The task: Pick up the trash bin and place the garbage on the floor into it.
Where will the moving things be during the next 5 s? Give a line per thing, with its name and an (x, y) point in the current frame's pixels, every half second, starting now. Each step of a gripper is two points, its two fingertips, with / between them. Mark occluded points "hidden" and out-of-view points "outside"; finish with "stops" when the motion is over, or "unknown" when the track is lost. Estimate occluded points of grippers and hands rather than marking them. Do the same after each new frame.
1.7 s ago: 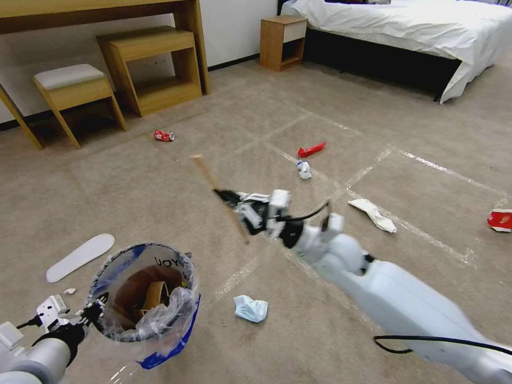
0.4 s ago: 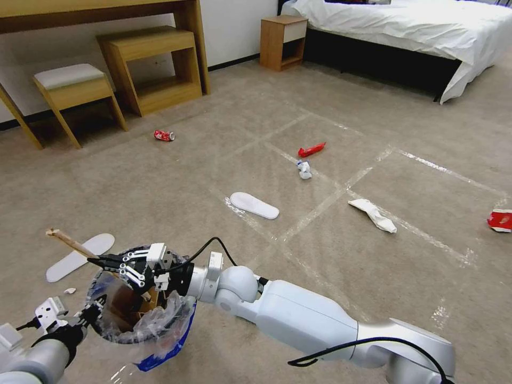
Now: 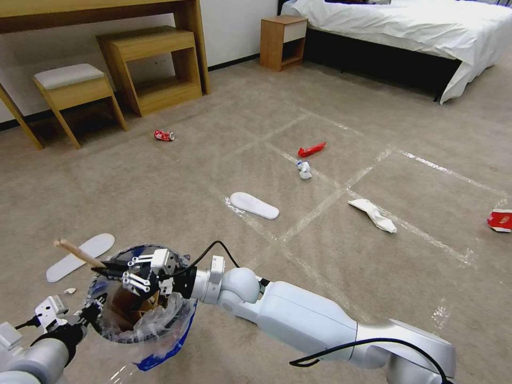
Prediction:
trash bin with plastic liner: (142, 306) (141, 306) (137, 308) (132, 307) (127, 304) (129, 304) (131, 304) stops
brown cardboard strip: (104, 270) (125, 292) (123, 299) (118, 298) (116, 296) (117, 296) stops
robot's left gripper: (105, 296)/(105, 296) (104, 297)/(104, 297) (98, 299)/(98, 299) (91, 299)/(92, 299) (87, 297)/(87, 297) (90, 298)/(91, 297) (91, 298)/(91, 298) (90, 296)/(91, 296) stops
robot's right gripper: (101, 264)/(96, 273) (111, 253)/(94, 288) (133, 190)/(106, 228) (262, 128)/(237, 140) (264, 216)/(251, 239) (251, 254)/(248, 284) (243, 279)/(247, 311) (241, 282)/(244, 312) (243, 275)/(244, 304) (244, 283)/(244, 312) (247, 292)/(247, 321)

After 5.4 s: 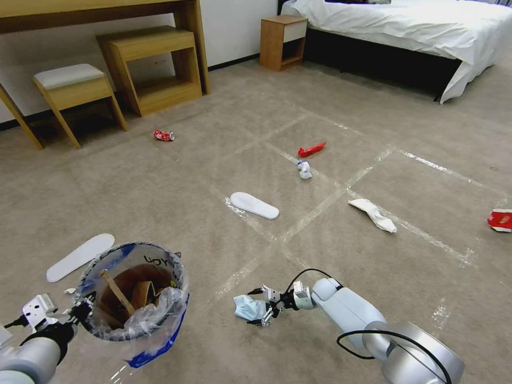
light blue face mask: (250, 309) (250, 309) (250, 310) (246, 291) (242, 272) (246, 218) (238, 135) (167, 175) (136, 253) (140, 267) (134, 283)
robot's right gripper: (250, 293)/(249, 321) (252, 296)/(250, 323) (249, 302)/(248, 320) (249, 303)/(248, 307) (248, 300)/(248, 300) (238, 234)/(238, 234) (250, 123)/(250, 123) (174, 170)/(174, 170) (139, 250)/(139, 250) (144, 268)/(144, 269) (138, 272)/(138, 290)

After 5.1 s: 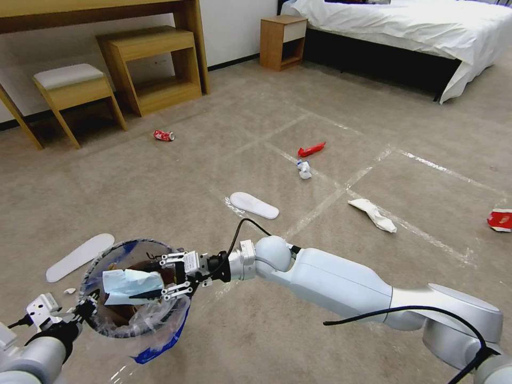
light blue face mask: (133, 286) (138, 305) (149, 309) stops
white paper towel: (373, 216) (373, 216) (373, 216) (373, 216) (373, 216) (373, 216) (373, 216) (373, 217) (376, 221) (381, 232) (389, 249)
robot's right gripper: (136, 271)/(137, 296) (139, 261)/(141, 310) (143, 237)/(141, 286) (281, 129)/(251, 146) (381, 174)/(344, 179) (420, 215)/(375, 216) (428, 245)/(379, 245) (417, 255)/(369, 257) (413, 254)/(366, 256) (408, 255)/(361, 257) (404, 255)/(358, 258)

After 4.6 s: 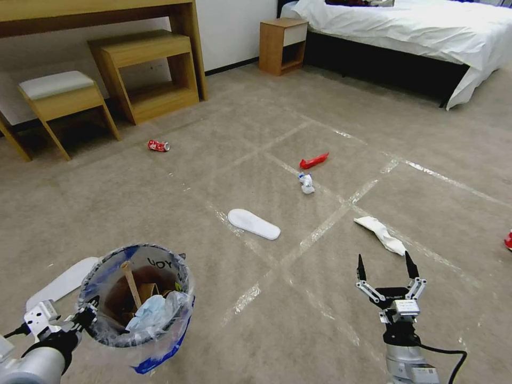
white paper towel: (382, 235) (390, 253) (402, 279) (413, 302) (423, 324) stops
robot's right gripper: (407, 254)/(361, 257) (404, 255)/(358, 258) (402, 254)/(356, 257) (400, 254)/(355, 257) (399, 251)/(354, 255) (429, 228)/(384, 233) (436, 252)/(407, 270) (421, 294)/(411, 323) (423, 299)/(412, 326) (425, 295)/(408, 318) (410, 302)/(395, 322)

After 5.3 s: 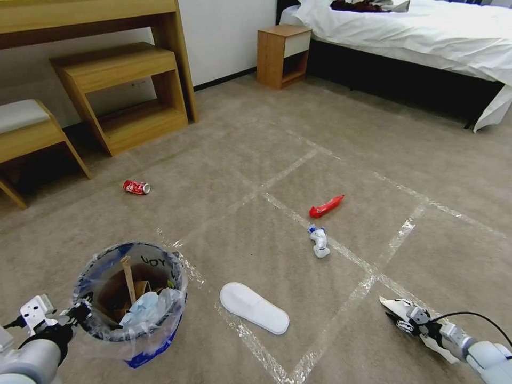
white paper towel: (420, 328) (414, 319) (406, 294) (423, 194) (360, 132) (223, 193) (186, 220) (149, 247) (121, 270) (124, 279) (124, 278)
robot's right gripper: (398, 301)/(388, 314) (386, 297)/(385, 298) (378, 273)/(378, 273) (405, 166)/(405, 166) (342, 108)/(342, 108) (198, 176)/(198, 176) (104, 225)/(103, 225) (100, 262)/(100, 262) (109, 277)/(109, 277) (111, 290)/(111, 291) (114, 291)/(113, 300)

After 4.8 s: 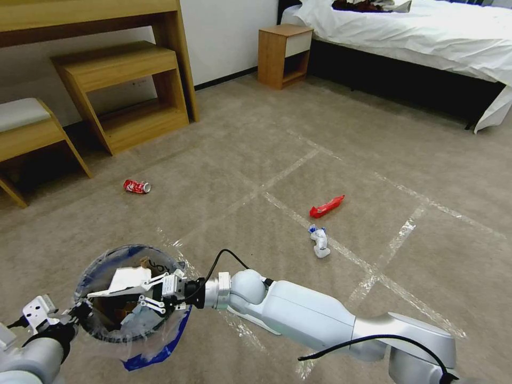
trash bin with plastic liner: (133, 306) (131, 302) (131, 302) (130, 302) (127, 302) stops
white paper towel: (126, 284) (121, 271) (120, 271) (118, 270) stops
robot's left gripper: (91, 295)/(91, 295) (92, 293)/(92, 293) (91, 293)/(91, 293) (89, 294)/(89, 294) (88, 293)/(88, 293) (85, 294)/(85, 294) (79, 297)/(79, 297) (80, 300)/(80, 300) (82, 299)/(82, 299) stops
robot's right gripper: (115, 295)/(115, 296) (116, 279)/(111, 304) (123, 261)/(114, 309) (124, 262)/(115, 311) (129, 248)/(121, 297) (142, 223)/(135, 275) (188, 153)/(175, 206) (246, 153)/(229, 186) (253, 224)/(244, 252) (253, 252)/(245, 279) (259, 270)/(252, 297)

